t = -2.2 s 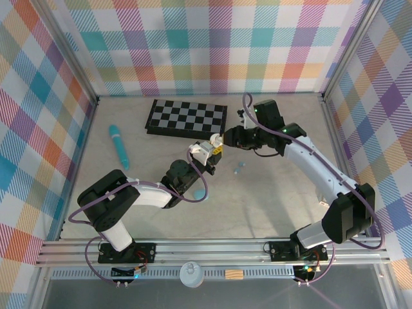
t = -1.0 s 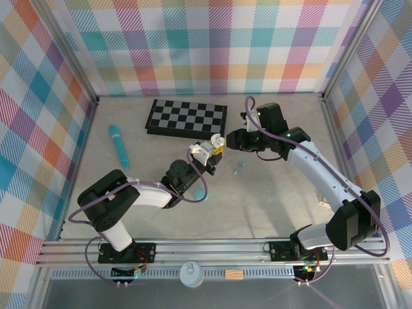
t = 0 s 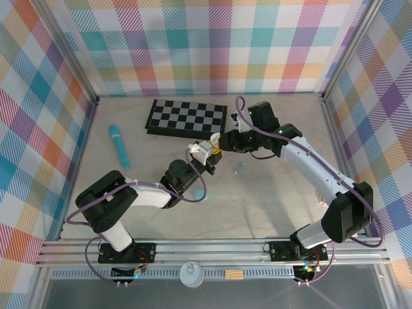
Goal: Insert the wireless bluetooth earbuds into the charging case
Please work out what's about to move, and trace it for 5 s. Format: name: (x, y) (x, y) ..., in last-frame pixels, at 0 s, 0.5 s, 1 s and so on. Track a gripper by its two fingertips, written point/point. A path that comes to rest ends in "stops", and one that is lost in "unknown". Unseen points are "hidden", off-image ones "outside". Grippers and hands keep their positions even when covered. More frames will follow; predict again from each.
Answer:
white charging case: (216, 140) (217, 144) (218, 145) (218, 145) (220, 147) (218, 148) (217, 150) (216, 154) (216, 158) (224, 150) (232, 143)
robot's left gripper: (219, 143)/(222, 146) (219, 147)/(222, 150) (222, 150)/(224, 154) (220, 148)/(222, 151) (220, 148)/(222, 151) (219, 150)/(222, 153) (217, 155)/(218, 159) (218, 162)/(218, 166) (217, 159)/(217, 163) (212, 148)/(217, 170) (203, 153)/(215, 174)
robot's right gripper: (218, 145)/(224, 146) (220, 144)/(228, 145) (215, 140)/(228, 142) (220, 144)/(234, 144) (214, 139)/(228, 140) (224, 146)/(239, 145) (225, 163)/(230, 143) (219, 166)/(218, 151) (219, 163)/(218, 157) (220, 159)/(220, 154) (234, 146)/(237, 145)

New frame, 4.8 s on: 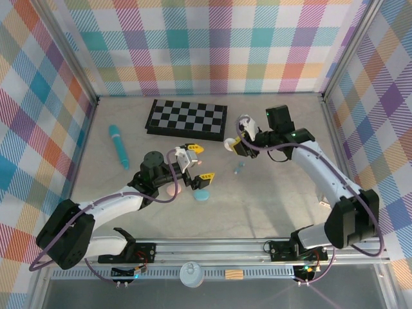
blue charging case: (202, 194) (202, 194) (202, 194) (202, 194) (202, 194) (201, 194) (203, 189) (212, 175) (221, 165) (220, 168) (220, 169)
robot's left gripper: (203, 151)/(214, 173) (201, 154)/(214, 174) (199, 156)/(212, 175) (173, 147)/(191, 154) (157, 146)/(176, 146) (155, 147)/(175, 147) (155, 148)/(175, 149) (178, 151)/(194, 164) (213, 165)/(217, 186) (221, 165)/(221, 180) (223, 168)/(223, 179)
robot's right gripper: (232, 147)/(234, 144) (231, 147)/(233, 148) (230, 141)/(239, 145) (218, 159)/(227, 144) (206, 203)/(204, 183) (205, 202)/(204, 190) (204, 199)/(203, 191) (222, 176)/(223, 168) (224, 170)/(224, 161) (225, 173)/(224, 165) (225, 175)/(225, 167)

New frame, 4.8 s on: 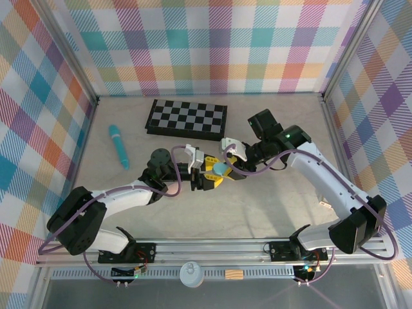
robot's right gripper: (225, 175)/(225, 167) (225, 176)/(224, 168) (225, 176)/(224, 168) (224, 175)/(224, 167) (224, 175)/(224, 167) (224, 175)/(224, 162) (225, 172)/(225, 159) (224, 167)/(227, 146) (225, 169)/(229, 145) (221, 178)/(222, 156) (222, 174)/(225, 154)

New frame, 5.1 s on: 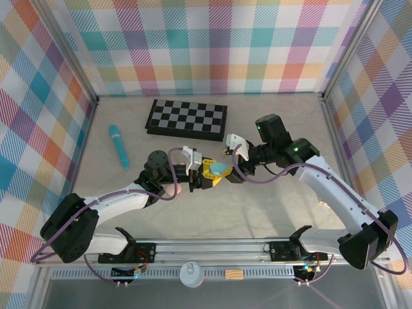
blue charging case: (219, 169) (219, 168) (218, 167) (219, 164) (221, 161) stops
robot's left gripper: (221, 169)/(221, 177) (221, 170)/(221, 179) (221, 170)/(221, 178) (221, 165)/(222, 178) (221, 163)/(222, 176) (222, 162)/(223, 176) (222, 160)/(224, 172) (223, 162)/(224, 170) (223, 163)/(224, 171) (223, 162)/(224, 170) (220, 160)/(222, 168)
robot's right gripper: (223, 173)/(225, 154) (224, 163)/(228, 145) (223, 163)/(223, 159) (223, 159)/(223, 157) (224, 155)/(224, 153) (224, 154)/(224, 152) (223, 154)/(224, 153) (223, 155)/(223, 153) (222, 159)/(224, 150) (224, 161)/(228, 143) (247, 135)/(261, 124)

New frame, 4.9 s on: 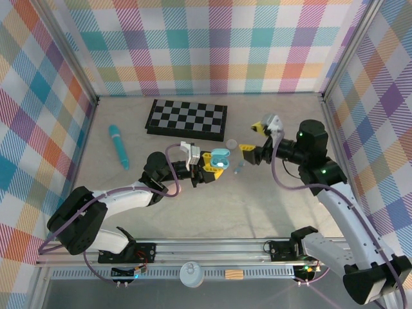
blue charging case: (220, 159) (217, 158) (216, 157) (216, 157) (215, 157) (214, 157) (206, 158) (197, 161) (194, 163) stops
robot's left gripper: (221, 160)/(222, 168) (218, 160)/(220, 167) (217, 159)/(218, 167) (217, 159)/(218, 167) (216, 158)/(218, 166) (216, 159)/(218, 167) (208, 157)/(210, 165) (198, 162)/(200, 170) stops
robot's right gripper: (240, 146)/(251, 128) (247, 141)/(260, 144) (235, 158)/(245, 163) (229, 166)/(239, 171) (229, 167)/(239, 172) (228, 164)/(238, 168) (234, 164)/(244, 166) (230, 166)/(239, 164) (231, 169)/(238, 166) (234, 171)/(240, 168) (235, 170)/(240, 167)

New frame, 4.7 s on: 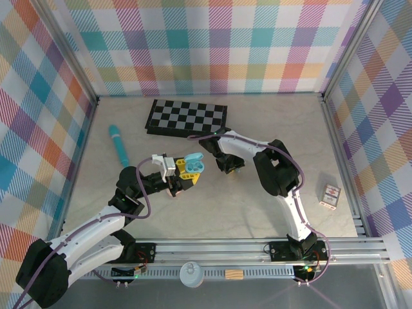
blue charging case: (194, 163) (194, 163) (194, 163) (194, 163) (195, 163) (196, 164) (198, 162) (200, 160) (205, 156) (211, 152) (212, 152)
blue earbud: (237, 171) (237, 171) (237, 171) (237, 170) (236, 169) (236, 169) (237, 167) (238, 165) (238, 162) (239, 160) hidden
robot's left gripper: (195, 164)/(198, 172) (195, 164)/(198, 172) (195, 164)/(198, 172) (195, 164)/(198, 172) (195, 164)/(198, 172) (197, 164)/(200, 172) (199, 163)/(202, 170) (201, 161)/(204, 168) (205, 159)/(209, 166) (212, 152)/(215, 159) (213, 155)/(215, 162)
robot's right gripper: (234, 170)/(240, 167) (235, 170)/(240, 167) (238, 170)/(242, 168) (238, 169)/(242, 167) (234, 168)/(238, 167) (233, 167)/(237, 167) (237, 165)/(240, 166) (235, 163)/(239, 164) (237, 158)/(241, 160) (234, 156)/(237, 157) (220, 150)/(223, 150)

